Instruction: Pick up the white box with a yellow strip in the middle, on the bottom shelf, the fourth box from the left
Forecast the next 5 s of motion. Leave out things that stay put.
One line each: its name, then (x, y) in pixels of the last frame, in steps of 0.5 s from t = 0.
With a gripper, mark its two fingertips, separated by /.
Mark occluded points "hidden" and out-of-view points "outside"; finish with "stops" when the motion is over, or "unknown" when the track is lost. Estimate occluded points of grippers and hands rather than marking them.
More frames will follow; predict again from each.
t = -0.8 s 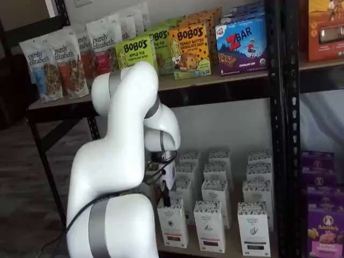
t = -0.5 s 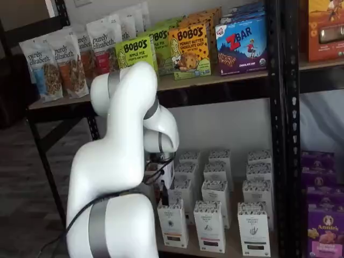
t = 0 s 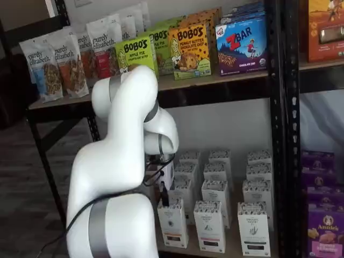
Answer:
gripper: (166, 200)/(171, 186) (168, 203)/(173, 188) (169, 205)/(173, 190) (170, 207)/(174, 192) (170, 210)/(174, 195) (169, 213)/(173, 199) (169, 213)/(173, 201) (168, 214)/(172, 202) (169, 214)/(172, 204) (168, 215)/(171, 205) (167, 216)/(170, 207)

